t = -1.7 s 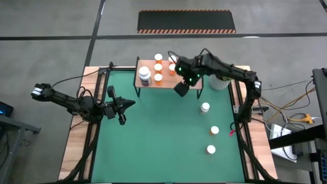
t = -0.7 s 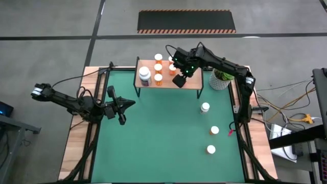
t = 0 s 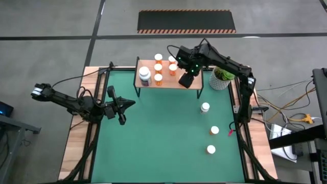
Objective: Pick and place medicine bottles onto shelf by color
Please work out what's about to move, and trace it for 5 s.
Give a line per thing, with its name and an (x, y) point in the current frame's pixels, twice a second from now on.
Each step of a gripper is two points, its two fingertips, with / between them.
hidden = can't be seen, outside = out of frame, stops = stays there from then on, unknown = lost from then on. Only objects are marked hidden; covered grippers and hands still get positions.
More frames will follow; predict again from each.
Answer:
orange pill bottle with white cap: (183, 77) (179, 78) (176, 79) (175, 79) stops
robot's right gripper: (187, 79)/(189, 76) (188, 80)/(188, 80) (183, 78)/(183, 78) (180, 77)/(180, 77) (178, 76)/(178, 76) (177, 76)/(177, 76) (173, 66)/(173, 66) (171, 68)/(171, 68) (170, 65)/(170, 65) (171, 57)/(171, 57) (171, 58)/(171, 58)

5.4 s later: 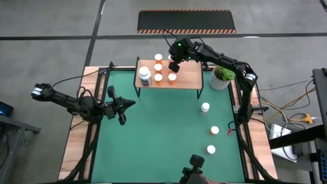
robot's right gripper: (171, 57)/(171, 57) (170, 56)/(170, 56) (170, 64)/(170, 64) (171, 65)/(171, 65) (171, 63)/(171, 63) (177, 89)/(177, 89) (187, 109)/(187, 109) (204, 105)/(204, 104) (202, 108)/(210, 104) (200, 109)/(208, 105) (200, 112)/(204, 108)

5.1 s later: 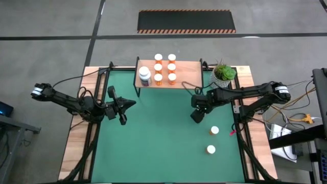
small white medicine bottle: hidden (181, 104) (182, 88) (183, 80) stops
robot's right gripper: (197, 114)/(201, 110) (183, 106)/(183, 99) (183, 90)/(182, 83) (184, 80)/(184, 74) (183, 79)/(182, 73) (184, 81)/(183, 75) (183, 81)/(183, 73) (182, 78)/(183, 70) (182, 88)/(185, 82) (187, 122)/(192, 115) (204, 132)/(213, 125)

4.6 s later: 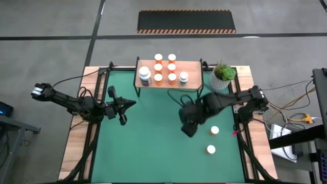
orange pill bottle with white cap: (214, 131) (214, 131) (214, 131) (214, 131) (214, 131) hidden (195, 108) (197, 95) (197, 88) (196, 82) (196, 81)
robot's right gripper: (190, 126)/(195, 119) (207, 133)/(215, 126) (212, 133)/(220, 128) (211, 133)/(218, 130) (211, 133)/(217, 130) (200, 129)/(205, 125) (195, 110)/(199, 105) (193, 95)/(195, 88) (193, 90)/(194, 83) (198, 86)/(197, 79) (197, 85)/(196, 79)

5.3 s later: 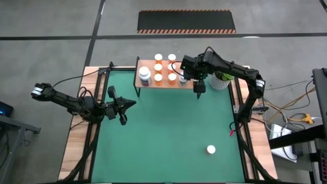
orange pill bottle with white cap: (211, 150) (211, 150) (211, 150) (211, 150) (211, 150) (211, 150) hidden hidden (209, 152) (197, 133) (178, 101)
robot's left gripper: (136, 102)/(136, 102) (136, 102)/(136, 102) (136, 102)/(136, 102) (136, 102)/(136, 102) (140, 104)/(140, 104) stops
robot's right gripper: (196, 83)/(196, 75) (195, 82)/(196, 73) (192, 86)/(195, 78) (177, 121)/(178, 113) (184, 137)/(187, 131) (204, 139)/(211, 135) (207, 152)/(217, 147) (205, 153)/(215, 148) (207, 152)/(213, 149) (196, 152)/(201, 147) (177, 115)/(180, 108)

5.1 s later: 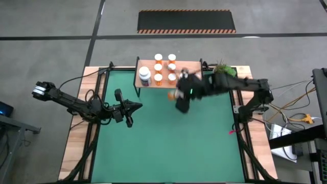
orange pill bottle with white cap: (174, 95) (181, 86) (188, 77) (195, 67) stops
robot's right gripper: (175, 101)/(178, 94) (188, 65)/(193, 60) (192, 66)/(196, 62) (193, 68)/(198, 63) (194, 68)/(198, 63) (194, 64)/(196, 61) (194, 64)/(194, 63) (194, 65)/(194, 65) (193, 67)/(193, 67) stops

